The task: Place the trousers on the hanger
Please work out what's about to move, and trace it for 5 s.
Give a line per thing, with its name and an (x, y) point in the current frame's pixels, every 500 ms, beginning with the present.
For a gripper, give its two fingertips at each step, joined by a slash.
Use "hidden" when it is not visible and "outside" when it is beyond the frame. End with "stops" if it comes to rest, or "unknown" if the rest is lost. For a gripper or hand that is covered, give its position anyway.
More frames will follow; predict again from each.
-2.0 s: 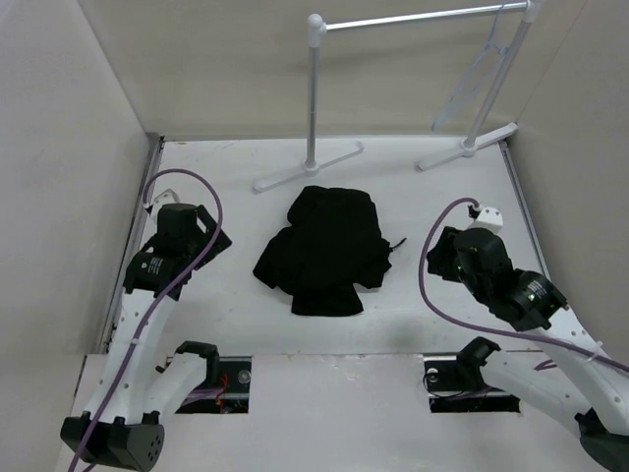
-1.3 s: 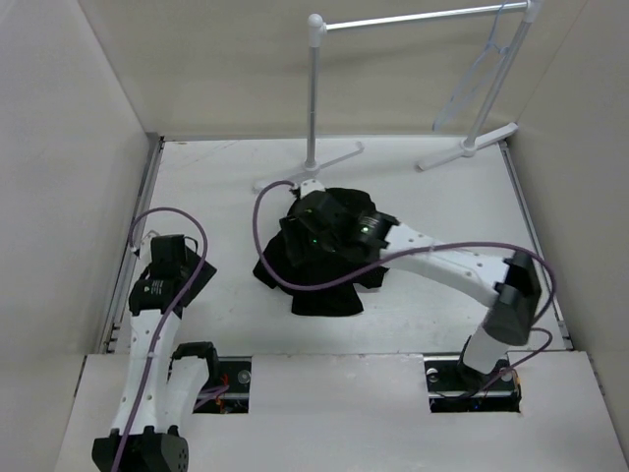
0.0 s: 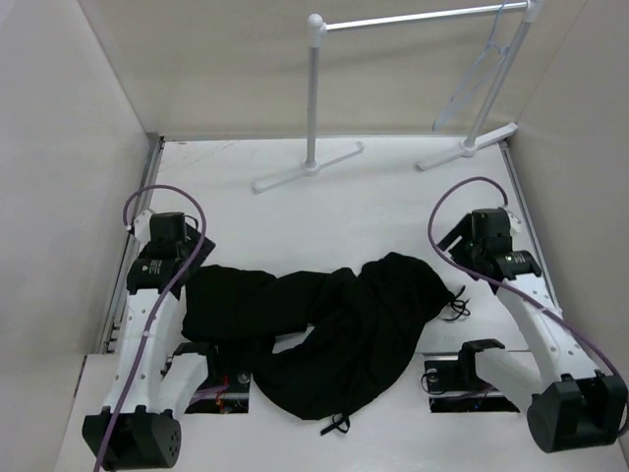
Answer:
black trousers: (319, 329) (322, 327) (323, 326) (327, 318) (334, 305) (336, 289) (335, 275) (336, 273) (331, 261) (321, 245) (317, 253)
robot's left gripper: (190, 266)/(207, 246) (205, 312)/(229, 296) (223, 299)/(228, 295) (216, 270)/(221, 265) (204, 293)/(221, 276) (202, 244)/(203, 243) (189, 206)/(206, 190) (218, 310)/(237, 294) (244, 296)/(246, 294) (195, 229)/(203, 221) (190, 283)/(206, 264)
robot's right gripper: (439, 242)/(459, 260) (397, 265)/(419, 272) (389, 247)/(410, 252) (452, 215)/(452, 216) (473, 222)/(474, 222) (466, 222)/(466, 222) (468, 209)/(468, 209) (451, 190)/(465, 209) (446, 242)/(466, 262) (448, 243)/(464, 260) (468, 251)/(469, 252)

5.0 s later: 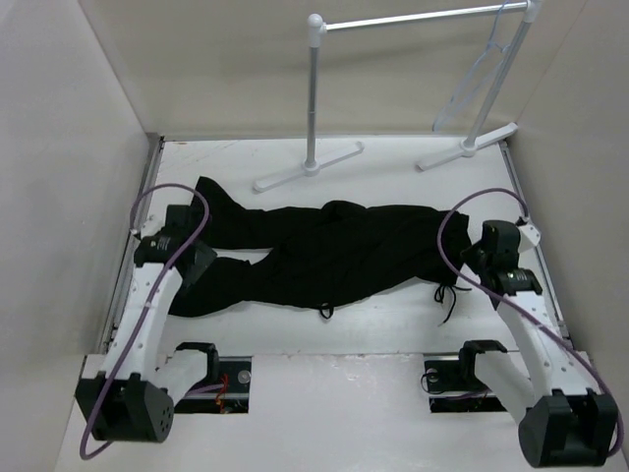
black trousers: (316, 254) (317, 254) (323, 254) (327, 254) (327, 254) (327, 254) (328, 253) (334, 235) (330, 255) (332, 231) (318, 244)
robot's left gripper: (190, 283)/(206, 264) (214, 278)/(216, 275) (196, 242)/(200, 236) (212, 272)/(229, 258) (200, 224)/(213, 207) (216, 212)/(217, 210) (215, 211)/(216, 210) (165, 185)/(166, 183) (151, 204)/(152, 202) (163, 176)/(164, 173) (163, 205)/(174, 188)
robot's right gripper: (468, 251)/(469, 252) (452, 276)/(453, 277) (483, 241)/(490, 251) (454, 244)/(461, 250) (415, 261)/(433, 270) (479, 209)/(493, 227) (480, 218)/(481, 219) (508, 175)/(509, 176) (511, 220)/(511, 220) (511, 197)/(511, 197) (483, 204)/(493, 222)

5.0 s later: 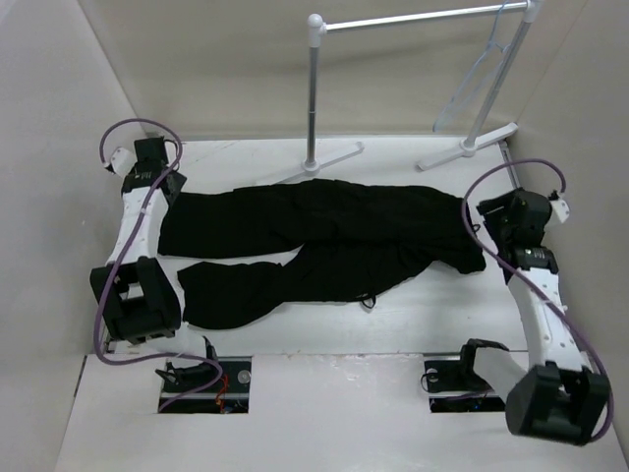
black trousers: (318, 244) (318, 244) (318, 244) (318, 244) (318, 244) (318, 246) (318, 246) (332, 250) (346, 254) stops
robot's left gripper: (163, 205)/(174, 188) (191, 224)/(201, 214) (193, 217)/(205, 204) (308, 260)/(328, 255) (347, 286)/(363, 287) (326, 302)/(344, 306) (313, 270)/(332, 269) (229, 281)/(247, 269) (199, 299)/(217, 282) (208, 322)/(219, 305) (217, 330)/(218, 326)
robot's right gripper: (483, 204)/(493, 221) (474, 214)/(485, 228) (466, 195)/(474, 205) (457, 194)/(466, 205) (461, 195)/(461, 195) (472, 152)/(481, 168) (479, 234)/(487, 248) (485, 244)/(485, 245) (494, 233)/(506, 257) (415, 244)/(431, 255) (408, 249)/(425, 259)

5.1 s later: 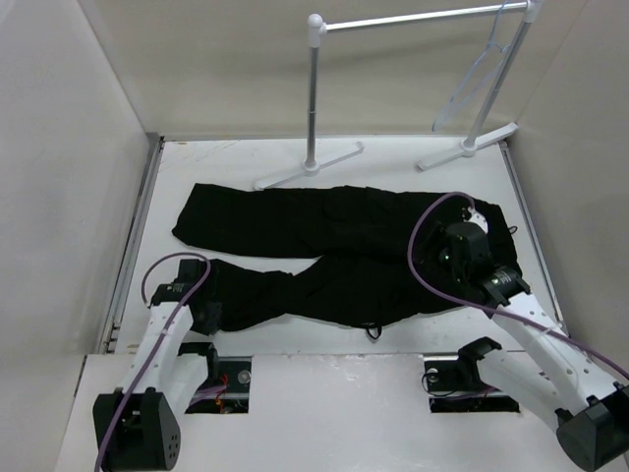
black trousers: (346, 254) (347, 253) (346, 252) (344, 252) (342, 252) (338, 252) (337, 254) (337, 254) (337, 254) (337, 254) (339, 236)
robot's left gripper: (217, 328)/(218, 325) (195, 273)/(196, 270) (181, 237)/(191, 222) (189, 293)/(196, 278) (193, 293)/(194, 291) (169, 321)/(173, 305) (179, 331)/(185, 311) (182, 326)/(182, 323) (191, 290)/(191, 288) (197, 292)/(198, 290) (174, 247)/(175, 245)
robot's right gripper: (408, 249)/(425, 259) (406, 251)/(425, 261) (405, 245)/(425, 255) (408, 254)/(411, 255) (396, 257)/(408, 261) (412, 254)/(433, 267) (447, 266)/(454, 273) (453, 262)/(466, 281) (492, 291)/(498, 305) (488, 296)/(488, 296) (507, 251)/(507, 251)

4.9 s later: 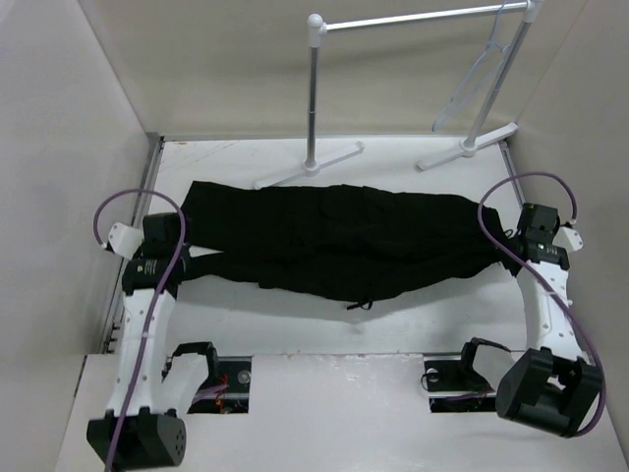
black trousers: (339, 239) (337, 221) (337, 213) (337, 213) (337, 213) (334, 216) (334, 246) (336, 252) stops
robot's left gripper: (176, 257)/(176, 255) (177, 178)/(178, 177) (185, 179)/(198, 167) (187, 245)/(195, 225) (191, 241)/(193, 228) (187, 243)/(187, 240) (167, 266)/(167, 264) (156, 255)/(166, 235) (197, 236)/(209, 224) (184, 235)/(187, 231) (195, 228)/(204, 213)
robot's right gripper: (506, 257)/(506, 257) (498, 212)/(498, 212) (479, 175)/(491, 195) (447, 210)/(453, 219) (460, 229)/(472, 251) (473, 237)/(473, 237) (489, 267)/(489, 267) (509, 229)/(515, 255) (488, 228)/(498, 247) (487, 233)/(488, 236) (482, 197)/(488, 207)

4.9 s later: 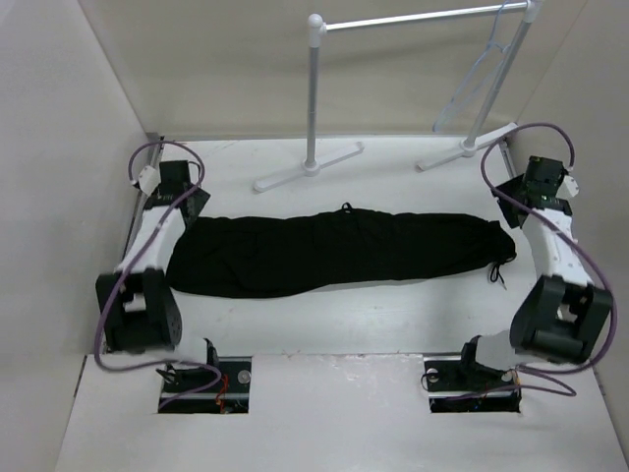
black trousers: (333, 252) (331, 252) (329, 252) (328, 252) (338, 251) (360, 249) (341, 244) (298, 255) (287, 259) (282, 262) (280, 266)
robot's left gripper: (189, 219)/(200, 202) (189, 283)/(195, 268) (204, 263)/(213, 247) (226, 270)/(237, 255) (222, 269)/(232, 254) (254, 247)/(266, 235) (215, 231)/(224, 215) (190, 257)/(197, 239) (199, 239)/(208, 222) (224, 250)/(235, 236) (212, 255)/(223, 240)
robot's right gripper: (495, 196)/(505, 214) (457, 259)/(459, 262) (500, 232)/(508, 258) (486, 250)/(491, 271) (491, 250)/(492, 252) (524, 221)/(525, 224) (426, 167)/(427, 168) (244, 217)/(252, 217) (279, 232)/(292, 232) (355, 267)/(357, 267) (352, 269)/(367, 273)

